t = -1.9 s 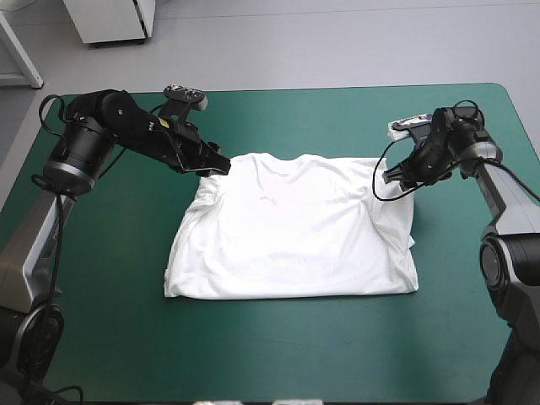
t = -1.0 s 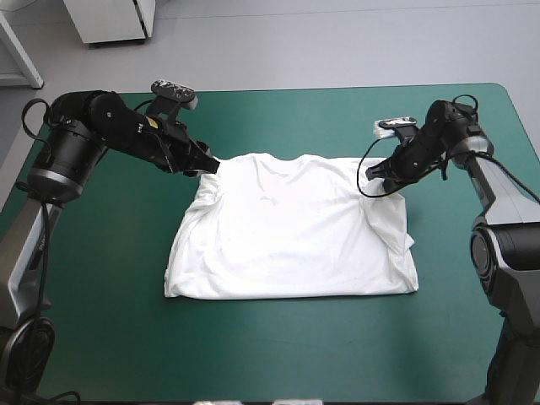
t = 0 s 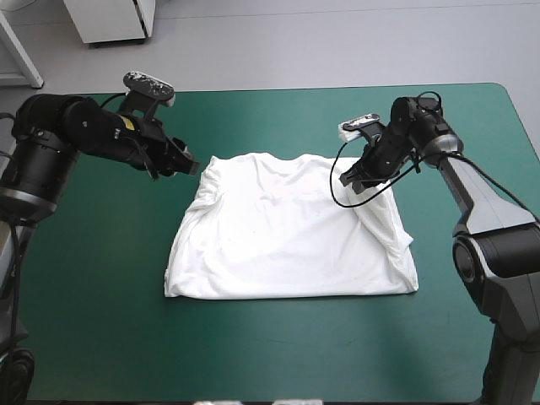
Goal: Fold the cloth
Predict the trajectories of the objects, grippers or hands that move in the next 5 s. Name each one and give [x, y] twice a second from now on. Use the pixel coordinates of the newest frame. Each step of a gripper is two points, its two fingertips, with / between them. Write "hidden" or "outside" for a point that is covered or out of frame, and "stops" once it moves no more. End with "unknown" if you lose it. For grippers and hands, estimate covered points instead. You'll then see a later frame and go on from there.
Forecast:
white T-shirt: [293, 229] [293, 229] [293, 229] [293, 229] [293, 228] [293, 228] [293, 228] [292, 228] [288, 230] [277, 220] [272, 205]
left gripper: [186, 175]/[193, 164] [182, 214]/[190, 202] [178, 252]/[187, 241] [176, 282]/[185, 271] [178, 282]/[185, 274] [180, 282]/[185, 278] [181, 283]/[185, 280] [181, 283]/[185, 280] [173, 278]/[176, 275] [165, 253]/[169, 250] [179, 203]/[183, 200]
right gripper: [357, 192]/[348, 180] [381, 215]/[374, 202] [406, 237]/[399, 224] [423, 257]/[417, 244] [416, 269]/[409, 255] [409, 280]/[401, 267] [403, 288]/[396, 278] [401, 285]/[397, 281] [407, 277]/[404, 274] [404, 234]/[402, 231] [387, 187]/[385, 184]

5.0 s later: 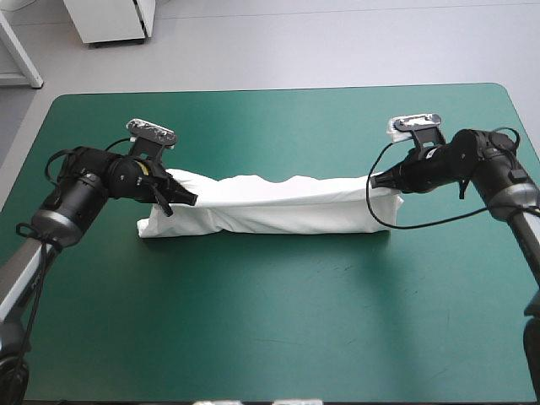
left gripper: [179, 202]/[182, 200] [192, 203]/[195, 201] [191, 206]/[200, 198] [193, 195]/[204, 184] [215, 191]/[226, 177] [247, 199]/[257, 187] [258, 206]/[266, 198] [264, 209]/[271, 204] [264, 209]/[271, 204] [264, 209]/[271, 204] [263, 203]/[270, 198]
right gripper: [387, 187]/[386, 184] [377, 185]/[375, 182] [376, 181]/[370, 172] [394, 171]/[388, 159] [413, 166]/[408, 153] [417, 173]/[412, 157] [403, 183]/[398, 165] [388, 194]/[384, 173] [371, 202]/[368, 182] [361, 204]/[359, 193] [357, 190]/[355, 183]

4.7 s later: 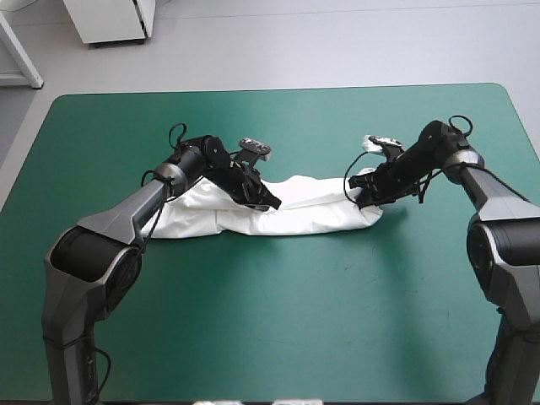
white T-shirt: [267, 207] [267, 199] [267, 191] [254, 192] [239, 195] [227, 200] [221, 205] stops
left gripper: [264, 209]/[271, 204] [263, 200]/[269, 195] [262, 190]/[268, 185] [211, 172]/[216, 166] [149, 152]/[153, 145] [112, 141]/[116, 134] [112, 144]/[116, 137] [108, 150]/[112, 143] [116, 159]/[120, 151] stops
right gripper: [359, 204]/[357, 197] [356, 183]/[354, 177] [353, 162]/[351, 156] [317, 166]/[315, 160] [273, 176]/[271, 170] [236, 185]/[234, 178] [210, 191]/[207, 183] [250, 173]/[245, 163] [303, 180]/[299, 164] [287, 199]/[285, 179] [273, 205]/[273, 188]

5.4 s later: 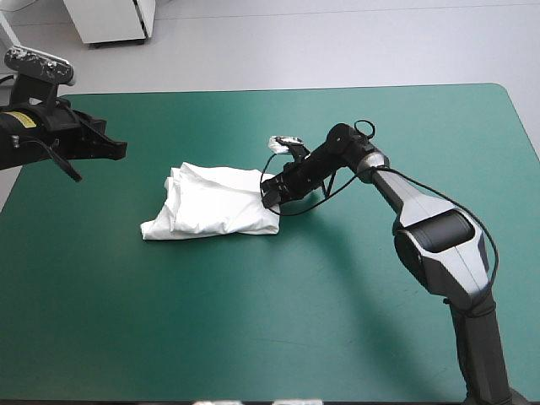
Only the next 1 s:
white T-shirt: [217, 203] [264, 197] [348, 192]
right gripper: [266, 205]/[264, 198] [315, 196]/[312, 191] [402, 199]/[400, 194]

